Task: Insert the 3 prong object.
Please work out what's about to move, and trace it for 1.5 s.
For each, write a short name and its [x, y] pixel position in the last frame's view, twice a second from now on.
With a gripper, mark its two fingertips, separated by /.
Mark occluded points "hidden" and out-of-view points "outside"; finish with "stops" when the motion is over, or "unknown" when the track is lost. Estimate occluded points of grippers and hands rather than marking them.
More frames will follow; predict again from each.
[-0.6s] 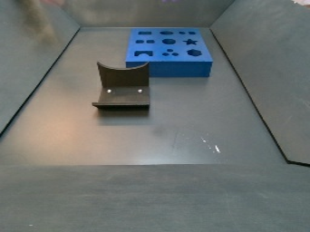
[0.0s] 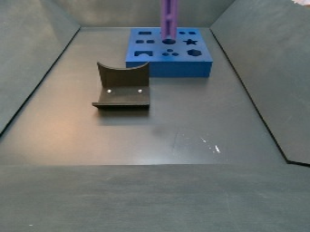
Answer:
purple three-prong peg: [169, 17] [173, 25] [171, 27] [171, 28]
robot gripper: outside [160, 7]/[187, 7] [159, 16]/[185, 15] [158, 25]/[184, 25]

